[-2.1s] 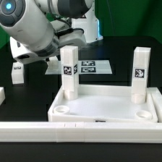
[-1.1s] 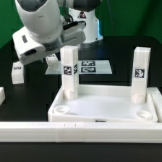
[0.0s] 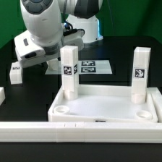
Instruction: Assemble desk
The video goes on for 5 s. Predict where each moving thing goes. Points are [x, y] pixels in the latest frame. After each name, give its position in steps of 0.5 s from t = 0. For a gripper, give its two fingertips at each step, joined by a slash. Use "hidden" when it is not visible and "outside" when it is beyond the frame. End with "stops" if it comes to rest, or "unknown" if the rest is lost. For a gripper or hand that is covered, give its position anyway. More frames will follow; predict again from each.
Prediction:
white table leg: [52, 62] [52, 62] [52, 59] [50, 51] [46, 46] [45, 45] [45, 44] [47, 43] [46, 43] [44, 45] [44, 47]
gripper: [43, 65]/[62, 59] [45, 65]/[60, 60] [46, 60]/[55, 57] [44, 50]/[53, 47] [41, 48]/[50, 44] [39, 48]/[49, 44] [39, 49]/[47, 43] [45, 44]/[52, 37] [45, 44]/[52, 37] [41, 47]/[48, 39] [43, 49]/[49, 41]

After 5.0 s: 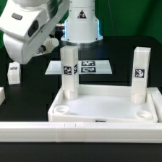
white table leg: [44, 47] [43, 48] [41, 49] [41, 53] [40, 56] [40, 60] [40, 68] [41, 76] [41, 78] stops
gripper: [43, 49]/[49, 41] [42, 50]/[47, 41] [41, 50]/[44, 41] [41, 55]/[44, 46] [40, 58]/[43, 49] [40, 61]/[43, 52] [41, 69]/[44, 60] [41, 71]/[45, 60] [38, 71]/[45, 51] [31, 45]/[38, 25] [26, 42]/[35, 23]

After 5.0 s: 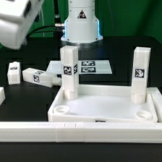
gripper: [26, 42]/[35, 23] [21, 28]/[40, 14] [16, 23]/[41, 18] [25, 27]/[49, 24] [26, 35]/[51, 30] [24, 39]/[48, 33] [22, 57]/[42, 50] [23, 61]/[42, 54] [25, 73]/[43, 65] [26, 76]/[42, 68] [29, 75]/[37, 71]

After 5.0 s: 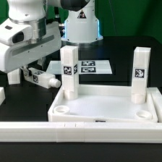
white table leg: [41, 78] [40, 78] [42, 78] [44, 77] [43, 75] [43, 72] [41, 76] [40, 77] stops
gripper: [29, 75]/[37, 71] [29, 74]/[37, 71] [28, 74]/[37, 71] [32, 75]/[38, 71] [31, 75]/[34, 70] [31, 73]/[30, 68] [31, 73]/[24, 65] [35, 67]/[25, 56] [31, 59]/[24, 48] [22, 57]/[33, 48] [18, 56]/[37, 50]

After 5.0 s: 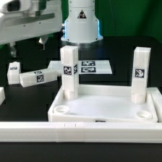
white table leg: [40, 77] [40, 77] [40, 77] [40, 77] [40, 77] [40, 77] [39, 77] [41, 77] [44, 77] stops
gripper: [18, 56]/[37, 50] [16, 56]/[40, 53] [17, 55]/[39, 56] [22, 55]/[39, 59] [27, 63]/[39, 70] [24, 74]/[36, 82] [28, 76]/[33, 79] [28, 76]/[34, 79] [35, 75]/[40, 80] [37, 76]/[41, 81] [35, 77]/[43, 80]

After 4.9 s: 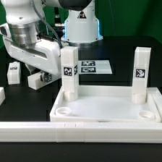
white table leg: [46, 78] [42, 77] [38, 77] [36, 76] stops
gripper: [36, 77]/[42, 80] [32, 78]/[42, 79] [29, 78]/[40, 78] [29, 78]/[39, 77] [24, 75]/[47, 73] [24, 71]/[48, 68] [24, 69]/[48, 68] [22, 70]/[45, 70] [21, 68]/[44, 68] [18, 66]/[42, 66] [18, 71]/[41, 71]

